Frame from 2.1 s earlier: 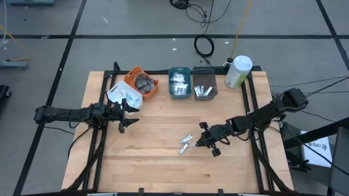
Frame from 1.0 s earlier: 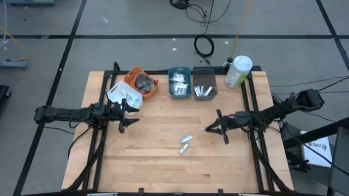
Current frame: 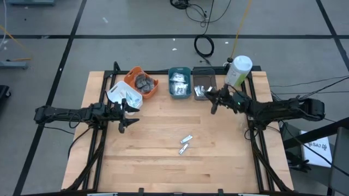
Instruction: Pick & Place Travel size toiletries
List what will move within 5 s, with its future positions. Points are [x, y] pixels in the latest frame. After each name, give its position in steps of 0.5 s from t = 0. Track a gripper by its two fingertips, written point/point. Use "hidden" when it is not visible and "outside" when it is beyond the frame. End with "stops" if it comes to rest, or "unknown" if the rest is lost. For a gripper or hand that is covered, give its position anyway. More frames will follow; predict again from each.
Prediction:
small white toothpaste tube: [207, 94] [205, 81] [202, 85] [200, 86] stops
small white toothpaste tube: [184, 149] [184, 149] [184, 149] [184, 149] [184, 149] [184, 149] [184, 149] [184, 149] [184, 149] [184, 149] [193, 143]
robot's right gripper: [204, 94]/[205, 92] [204, 82]/[205, 81] [201, 86]/[203, 84] [200, 85]/[204, 82] [195, 86]/[198, 82] [190, 132]/[188, 125] [188, 149]/[186, 142] [184, 155]/[181, 149] [187, 152]/[184, 146] [186, 150]/[186, 148] [191, 146]/[190, 144]

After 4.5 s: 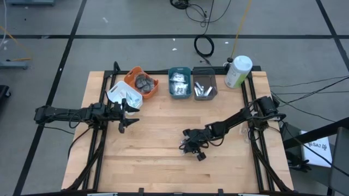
small white toothpaste tube: [184, 149] [193, 143] [202, 137] [207, 129] [209, 114] [209, 99] [206, 85] [205, 82] stops
robot's right gripper: [186, 150]/[186, 148] [191, 146]/[190, 144] [202, 139]/[201, 137] [208, 131]/[208, 130] [205, 116]/[205, 114] [208, 101]/[208, 100] [204, 83]/[205, 82] [203, 83]/[203, 83] [201, 84]/[203, 81] [195, 84]/[198, 80] [189, 123]/[187, 118]

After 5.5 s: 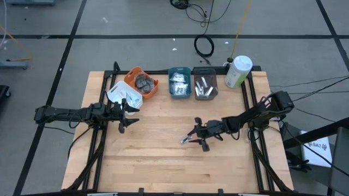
small white toothpaste tube: [187, 139] [187, 139] [187, 139] [187, 141] [187, 142] [191, 137] [199, 129] [204, 114] [208, 101] [206, 84] [204, 84]
robot's right gripper: [188, 142]/[187, 136] [185, 143]/[183, 135] [186, 146]/[184, 139] [187, 145]/[186, 141] [187, 143]/[186, 141] [189, 140]/[188, 138] [198, 132]/[198, 130] [203, 119]/[203, 117] [206, 98]/[207, 97] [202, 83]/[203, 82] [202, 84]/[204, 83]

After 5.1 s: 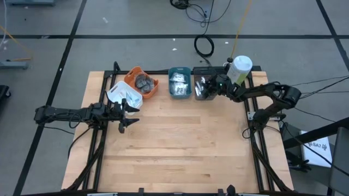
robot's right gripper: [202, 84]/[204, 82] [201, 82]/[204, 78] [212, 86]/[214, 82] [219, 98]/[221, 93] [221, 109]/[219, 104] [222, 124]/[219, 118] [220, 119]/[219, 113] [219, 114]/[219, 108] stops

